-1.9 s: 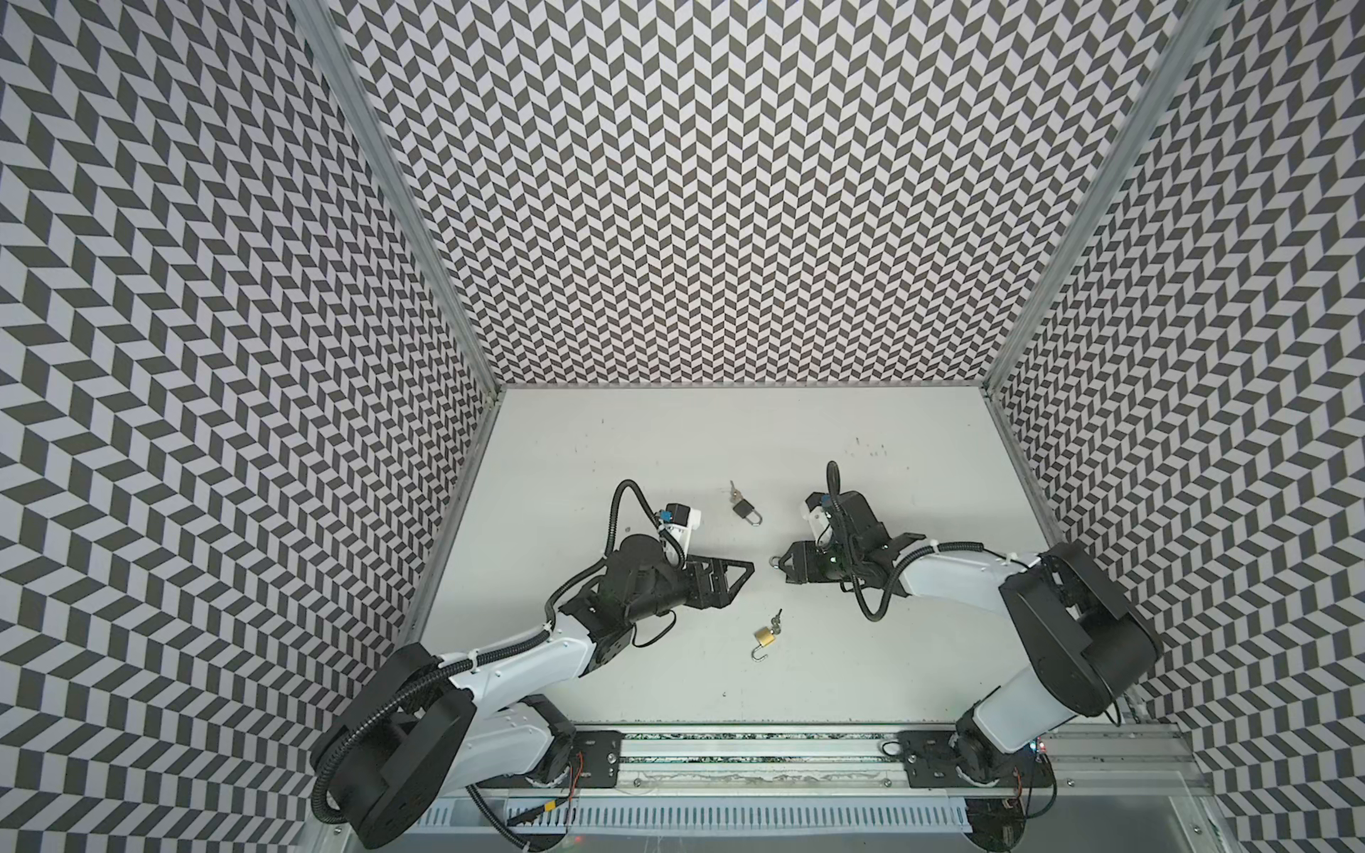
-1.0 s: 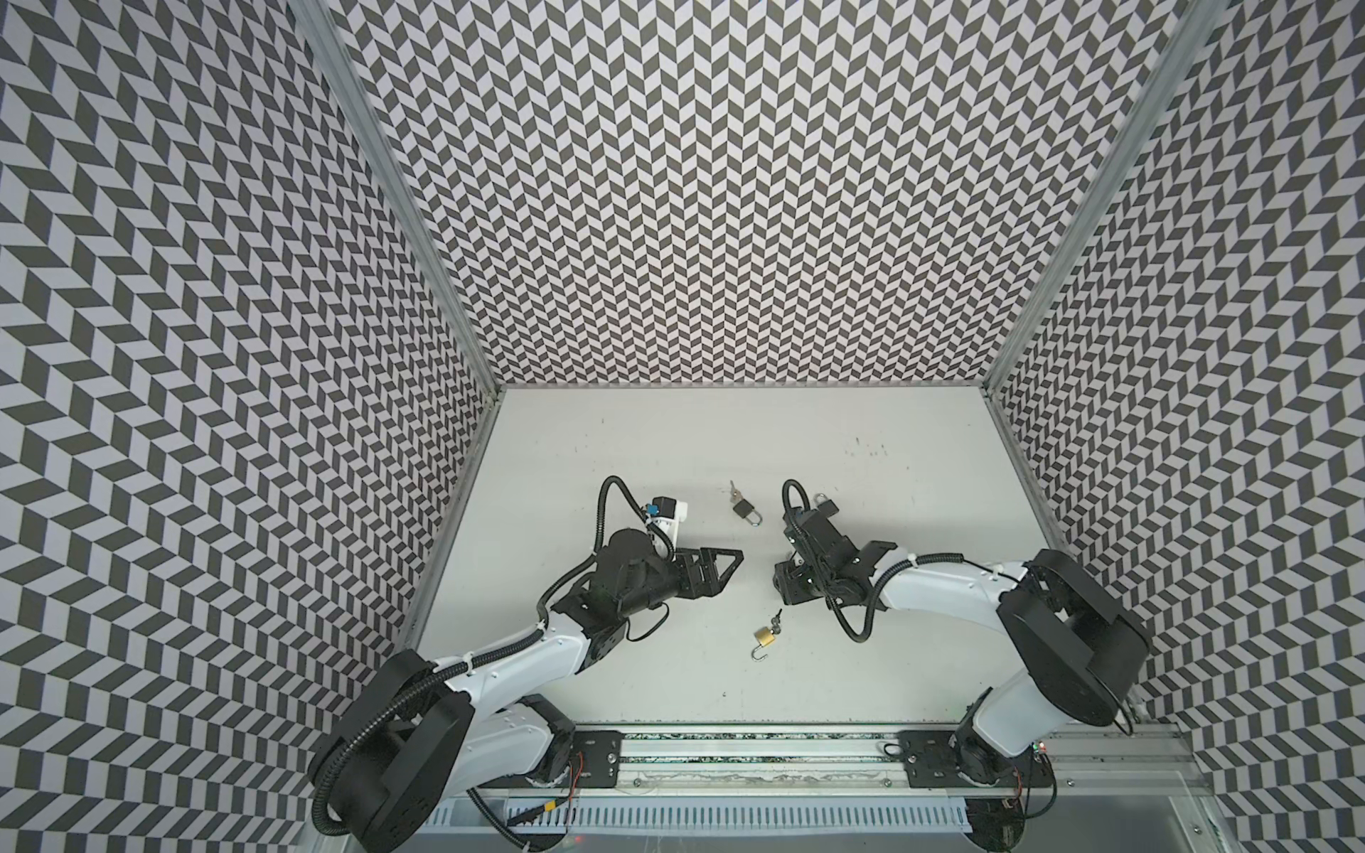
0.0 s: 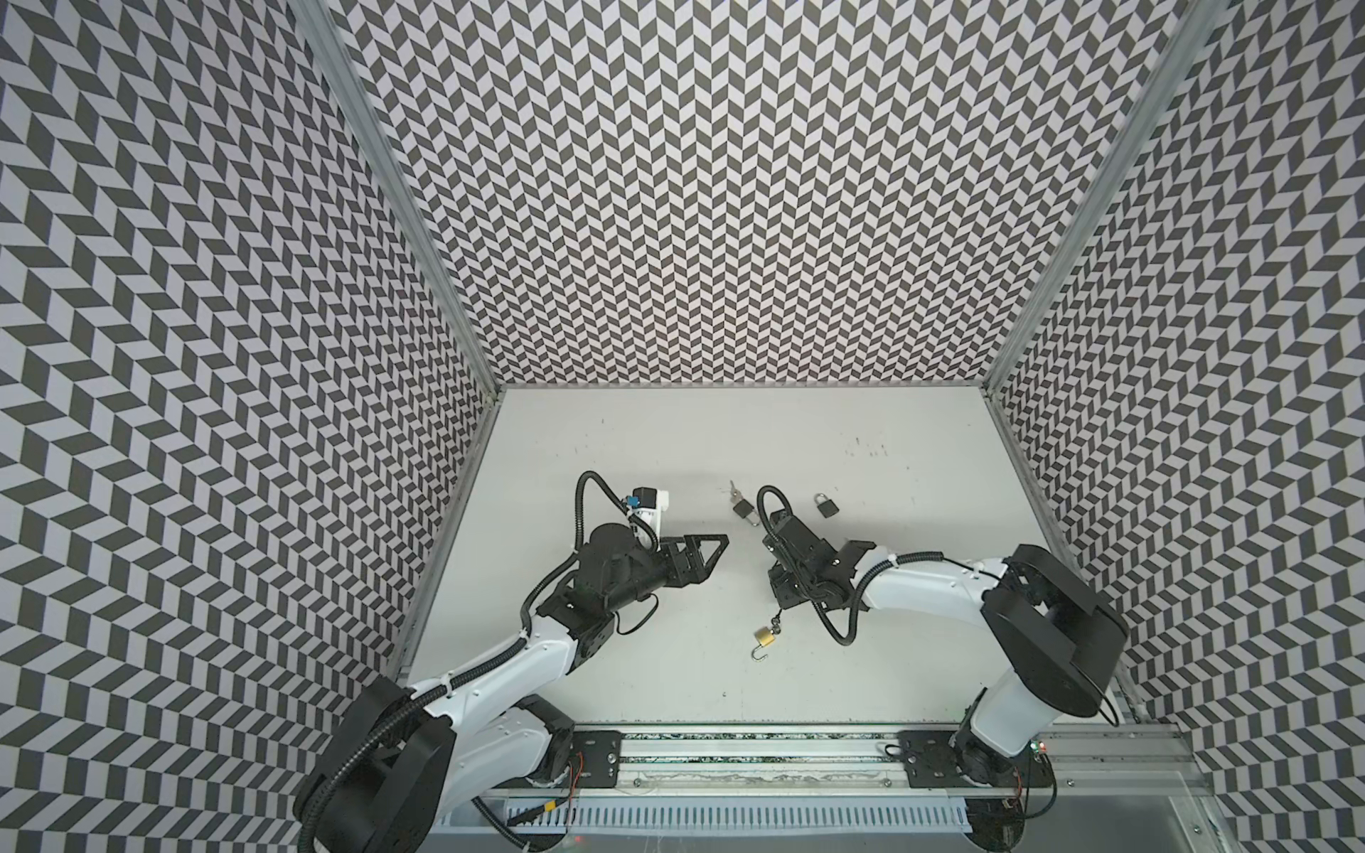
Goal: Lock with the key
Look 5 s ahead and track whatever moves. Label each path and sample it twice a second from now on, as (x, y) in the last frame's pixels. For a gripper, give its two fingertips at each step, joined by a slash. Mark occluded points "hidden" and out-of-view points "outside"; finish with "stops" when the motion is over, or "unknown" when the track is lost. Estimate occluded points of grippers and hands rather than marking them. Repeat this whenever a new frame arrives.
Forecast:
black padlock: hidden (786, 518) (766, 505) (772, 504) (769, 522) (764, 529) (762, 525) (760, 515) (758, 505) stops
small key with ring: hidden hidden hidden hidden hidden (777, 549) (777, 542) (779, 527) (780, 513) stops
robot's left gripper: (696, 541)/(727, 539) (670, 473)/(705, 473) (676, 435)/(713, 471) (717, 436)/(728, 494) (751, 488)/(748, 535) (754, 509)/(752, 529) (753, 514)/(753, 516) (732, 464)/(733, 465) (739, 485)/(739, 486) stops
robot's right gripper: (779, 580)/(793, 574) (782, 524)/(796, 517) (763, 510)/(771, 496) (774, 520)/(774, 505) (769, 540)/(765, 525) (766, 541)/(761, 526) (769, 540)/(764, 524) (792, 532)/(794, 472) (774, 534)/(771, 470) (762, 532)/(756, 493) (759, 526)/(754, 492)

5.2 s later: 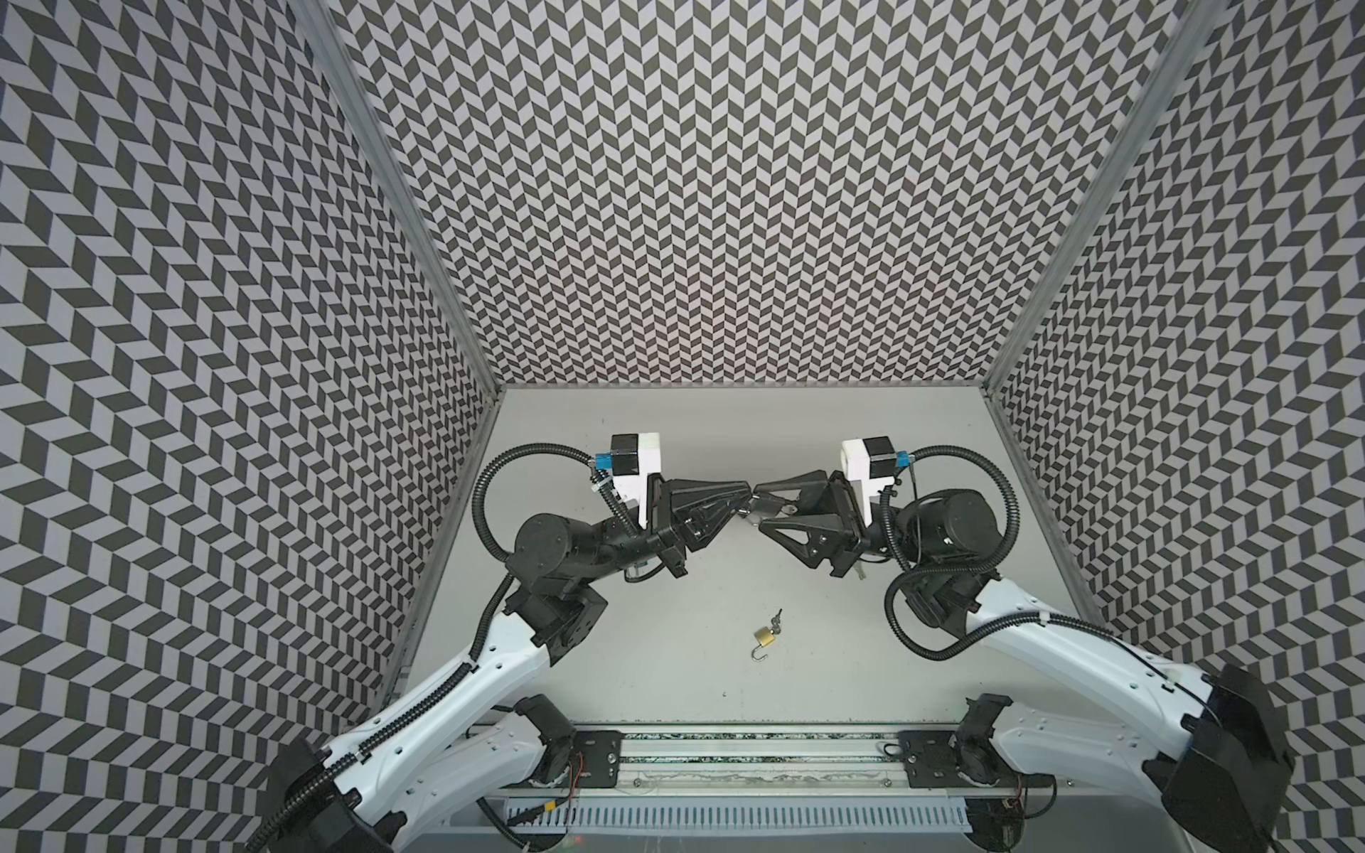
robot's left gripper: (748, 488)/(749, 489) (746, 482)/(750, 495) (737, 460)/(754, 516) (757, 484)/(765, 518) (760, 494)/(763, 513) (759, 501)/(760, 502) (756, 498)/(756, 500) (752, 498)/(752, 499) (751, 497)/(752, 499) (750, 496)/(751, 498) (761, 492)/(762, 493)
robot's right gripper: (760, 521)/(756, 491) (761, 508)/(760, 502) (780, 499)/(779, 493) (780, 512)/(779, 505) (783, 510)/(782, 503) (785, 518)/(780, 484) (806, 497)/(807, 469) (809, 491)/(810, 472) (807, 489)/(807, 486) (804, 495)/(804, 493) (784, 504)/(784, 502)

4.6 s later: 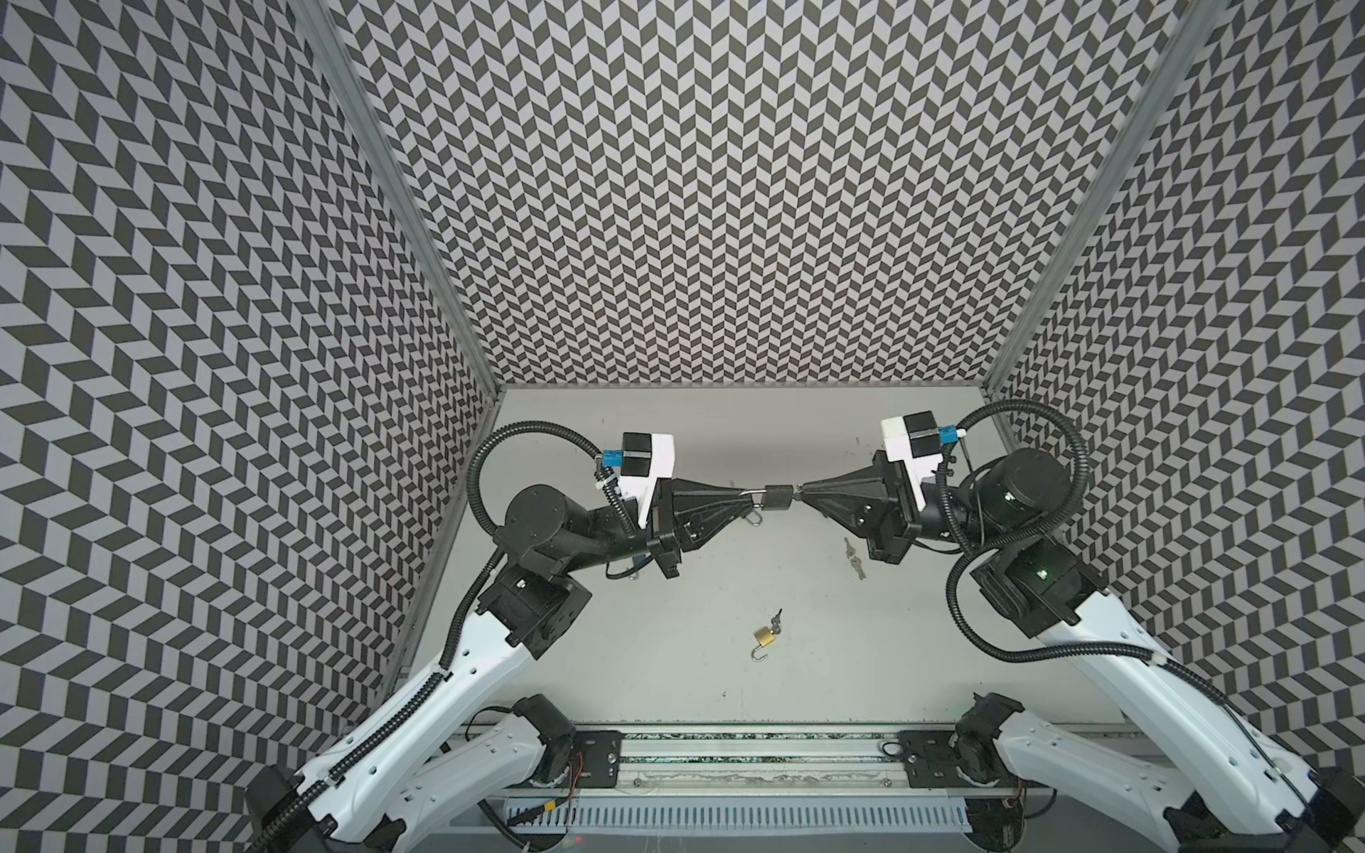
black padlock: (772, 497) (774, 510) (778, 525) (772, 518) stops
small key with ring: (800, 493) (799, 516) (800, 539) (793, 533) (793, 531) (792, 534) hidden hidden (800, 523) stops
robot's right gripper: (802, 494)/(802, 492) (784, 507)/(784, 506) (799, 536)/(794, 493) (794, 546)/(786, 497) (783, 533)/(775, 500) (781, 518)/(780, 514) (779, 501)/(778, 496) (788, 518)/(784, 493) (796, 538)/(785, 487) (779, 530)/(771, 497) (779, 527)/(772, 499)

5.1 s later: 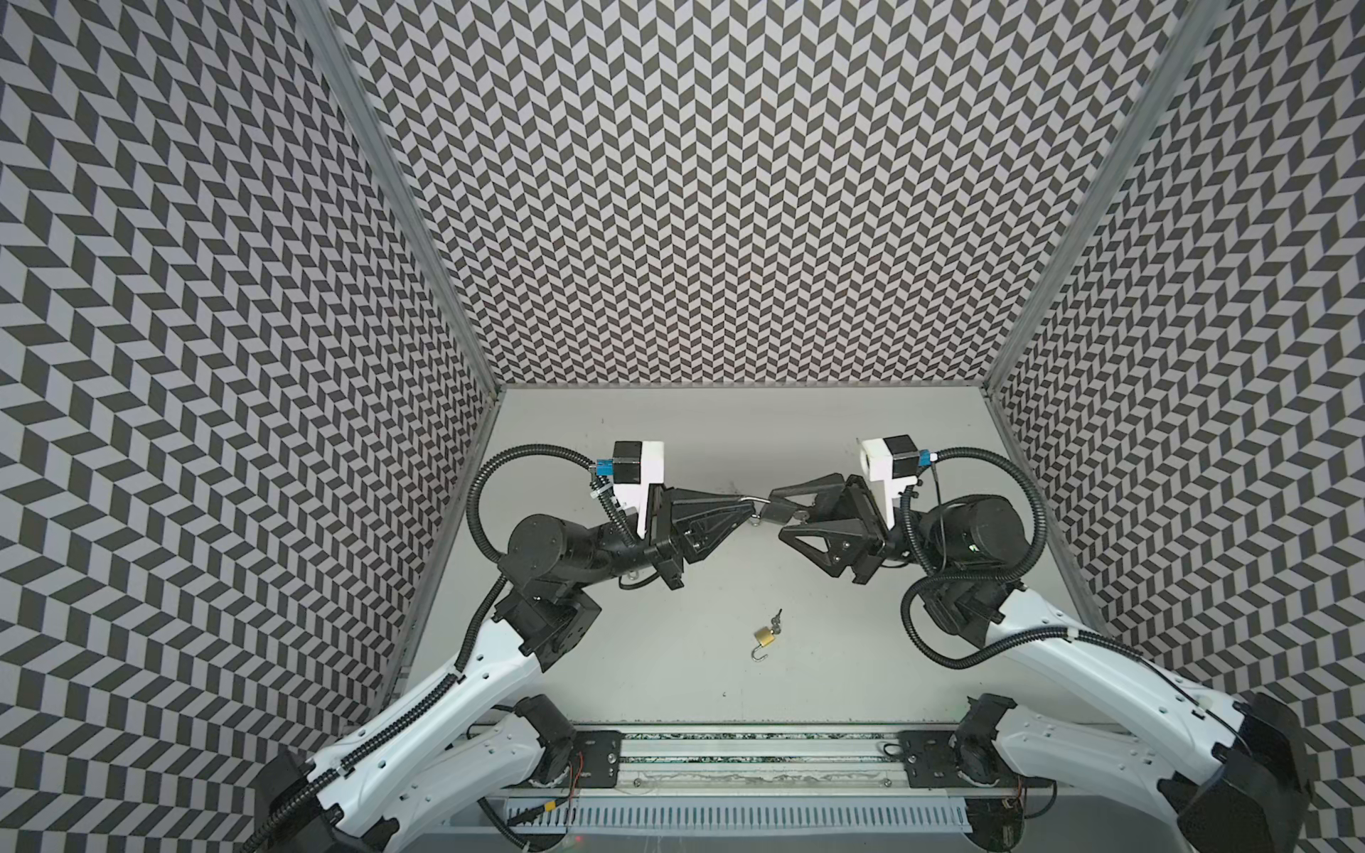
robot's right gripper: (780, 528)/(772, 496) (778, 512)/(776, 507) (788, 498)/(787, 491) (781, 518)/(780, 511) (781, 521)/(779, 515) (783, 521)/(782, 514) (785, 520)/(784, 513) (777, 530)/(776, 522) (789, 544)/(788, 505) (796, 544)/(785, 515) (790, 536)/(785, 521)

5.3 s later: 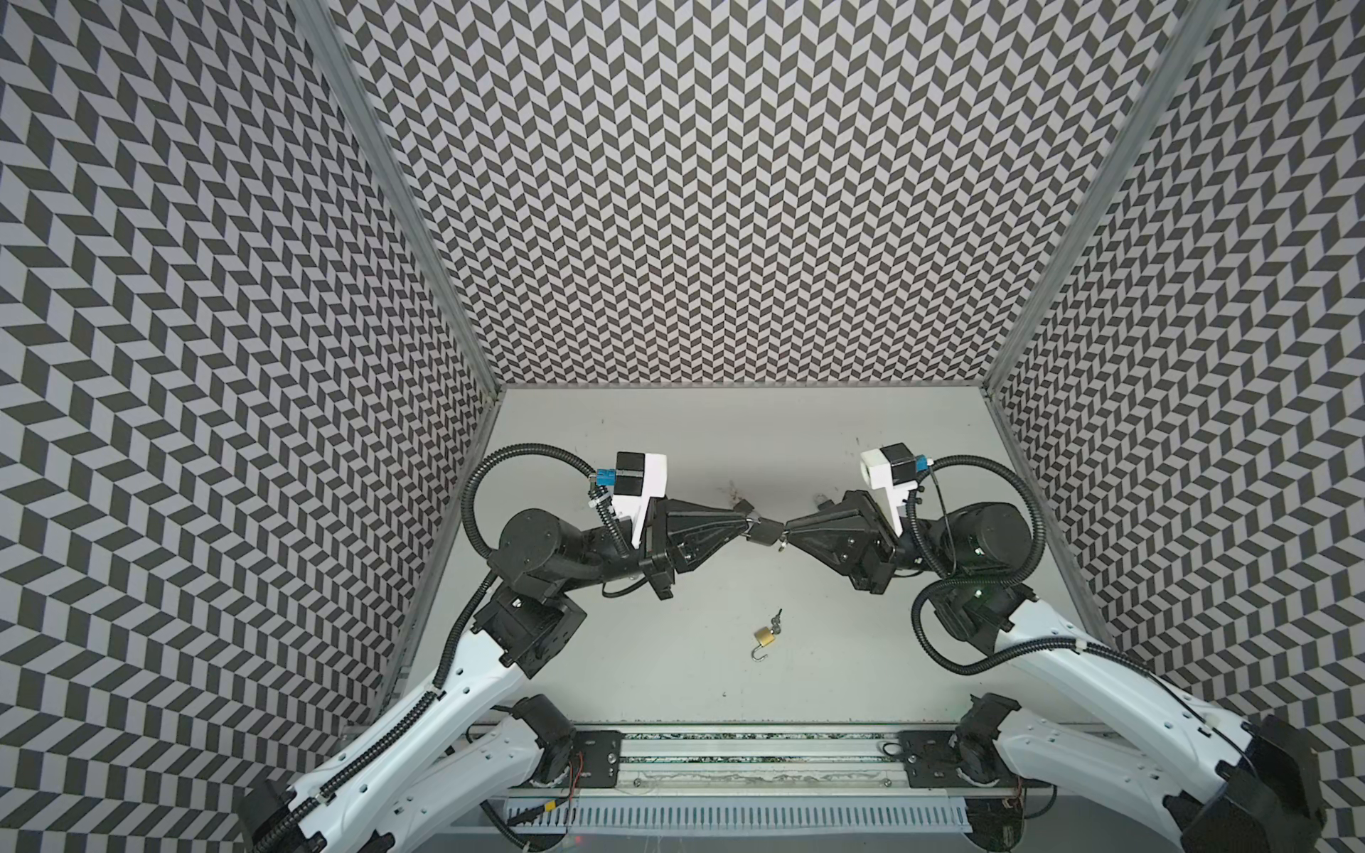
black padlock: (761, 531) (745, 514) (748, 523) (763, 564) (759, 581) (758, 575) (737, 562) (739, 564) (748, 572) (753, 572) (779, 554)
small key with ring: (783, 540) (791, 525) (808, 527) (827, 559) (827, 579) (824, 578) (823, 578) hidden hidden hidden hidden
robot's left gripper: (746, 518)/(746, 520) (740, 509)/(741, 511) (725, 487)/(726, 488) (754, 558)/(755, 559) (754, 569)/(755, 570) (752, 564)/(753, 564) (729, 554)/(729, 554) (723, 552)/(723, 553) (732, 563)/(732, 564) (736, 564)/(736, 565) (711, 500)/(740, 529)
robot's right gripper: (788, 533)/(786, 528) (790, 531)/(789, 530) (828, 499)/(828, 499) (831, 566)/(832, 566) (833, 572)/(833, 573) (827, 573)/(828, 573) (819, 546)/(836, 544) (771, 579)/(770, 539) (756, 586)/(750, 557) (748, 581)/(747, 572) (769, 545)/(771, 542)

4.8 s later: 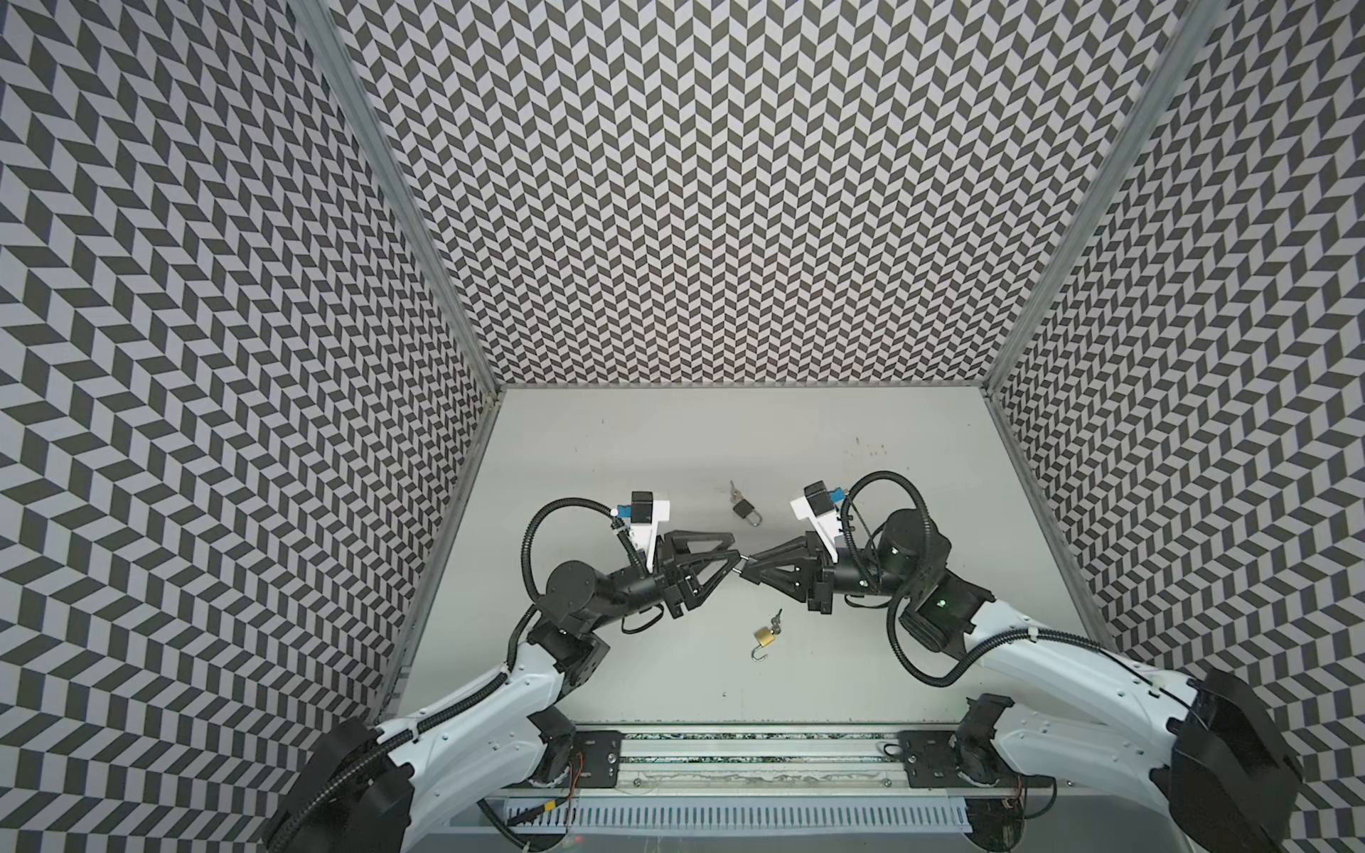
black padlock: (753, 567) (819, 535) (810, 530) (805, 521) (802, 518) (802, 518) hidden hidden hidden hidden hidden
dark padlock with key: (744, 505) (744, 505) (744, 505) (744, 505) (744, 505) (744, 505) hidden hidden hidden (761, 542) (770, 557)
robot's left gripper: (733, 538)/(739, 554) (719, 523)/(761, 548) (736, 544)/(782, 573) (736, 547)/(783, 575) (725, 543)/(773, 567) (668, 542)/(707, 542) (637, 535)/(667, 520) (640, 537)/(669, 521) (640, 537)/(669, 521) (654, 549)/(684, 537) (689, 570)/(719, 570)
robot's right gripper: (748, 567)/(749, 563) (815, 535)/(819, 535) (803, 530)/(808, 530) (798, 518)/(802, 519) (800, 515)/(814, 517) (785, 503)/(805, 498) (737, 512)/(760, 495) (733, 513)/(752, 496) (737, 509)/(749, 500) (752, 540)/(764, 533) (762, 552)/(773, 550)

